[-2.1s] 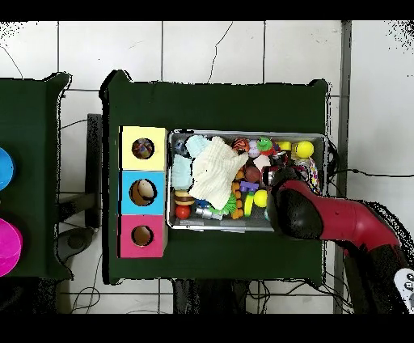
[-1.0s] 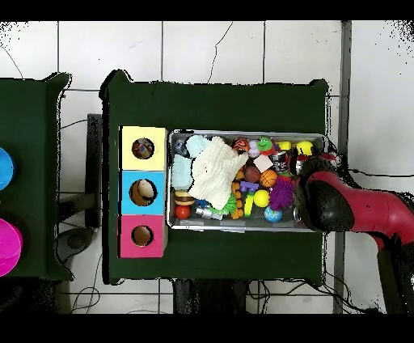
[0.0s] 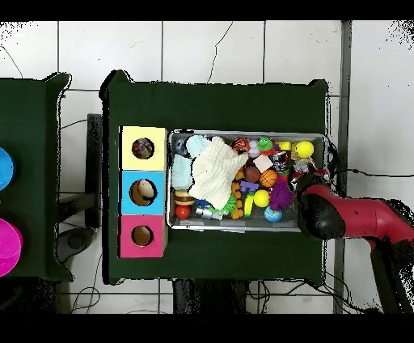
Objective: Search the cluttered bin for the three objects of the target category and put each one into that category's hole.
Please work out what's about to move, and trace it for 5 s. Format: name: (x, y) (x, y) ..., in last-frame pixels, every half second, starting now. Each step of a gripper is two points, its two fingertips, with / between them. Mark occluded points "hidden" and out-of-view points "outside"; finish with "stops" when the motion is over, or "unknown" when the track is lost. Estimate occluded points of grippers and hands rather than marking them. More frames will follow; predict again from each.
gripper: (298, 164)/(311, 162) (297, 177)/(310, 174) (305, 186)/(317, 183) (300, 191)/(312, 188) (299, 184)/(311, 181) (299, 184)/(311, 181) (299, 184)/(311, 181) (300, 183)/(312, 180) (301, 181)/(313, 179) (301, 180)/(310, 178) (303, 178)/(303, 178)

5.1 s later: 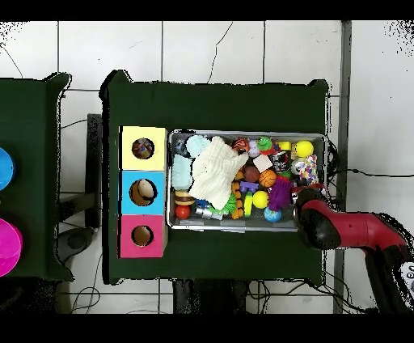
multicolored polka-dot cloth: (307, 177) (295, 174) (283, 172) (276, 170) (266, 165) (261, 156) (257, 146) (248, 147) (223, 147) (198, 139) (178, 123)
gripper: (303, 178)/(303, 178) (293, 176)/(293, 176) (271, 166)/(271, 166) (269, 167)/(269, 167) (260, 162)/(260, 162) (257, 156)/(257, 156) (255, 153)/(255, 153) (244, 155)/(244, 155) (219, 157)/(219, 157) (193, 150)/(193, 150) (174, 132)/(174, 132)

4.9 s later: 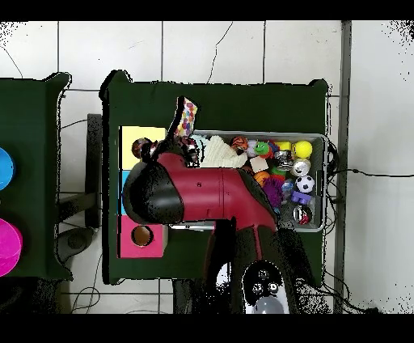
multicolored polka-dot cloth: (182, 126) (162, 109) (142, 98) (135, 99) (146, 102) (156, 122) (155, 136) (155, 139) (153, 138) (149, 136) (146, 135)
gripper: (177, 135)/(177, 135) (157, 118)/(157, 118) (136, 109)/(136, 109) (127, 108)/(127, 108) (140, 109)/(140, 109) (152, 125)/(152, 125) (160, 144)/(160, 144) (162, 147)/(162, 147) (161, 147)/(161, 147) (148, 144)/(148, 144) (141, 146)/(141, 146)

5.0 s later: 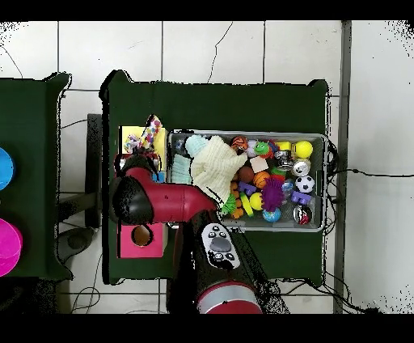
multicolored polka-dot cloth: (146, 135) (144, 143) (143, 147) stops
gripper: (141, 147)/(141, 147) (144, 150)/(144, 150) (149, 148)/(149, 148) (153, 146)/(153, 146) (154, 147)/(154, 147) (151, 150)/(151, 150) (149, 152)/(149, 152) stops

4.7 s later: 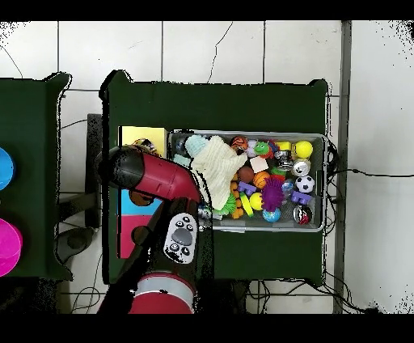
multicolored polka-dot cloth: (144, 148) (144, 148) (144, 148) (144, 148) (144, 147) (146, 144) (150, 142) stops
gripper: (145, 152)/(148, 153) (146, 152)/(146, 152) (147, 151)/(147, 151) (153, 147)/(153, 147) (152, 147)/(152, 147) (152, 148)/(152, 148) (154, 144)/(154, 144) (145, 143)/(159, 146) (142, 144)/(156, 147) (133, 142)/(147, 144) (138, 141)/(138, 141)

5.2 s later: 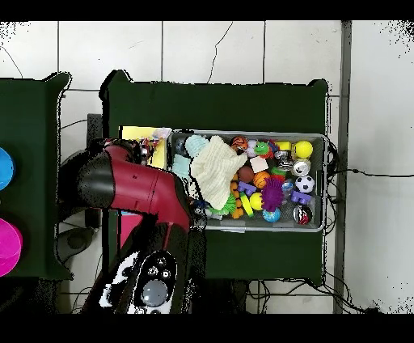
multicolored polka-dot cloth: (151, 141) (151, 141) (151, 141) (151, 141) (151, 142) (148, 144) (145, 146) (144, 147) (143, 148) hidden hidden
gripper: (138, 140)/(138, 140) (141, 140)/(141, 140) (156, 133)/(156, 133) (161, 131)/(161, 131) (158, 135)/(158, 135) (156, 136)/(156, 136) (150, 139)/(150, 139) (151, 143)/(151, 143) (152, 146)/(152, 146) (152, 143)/(152, 143) (147, 141)/(147, 141)

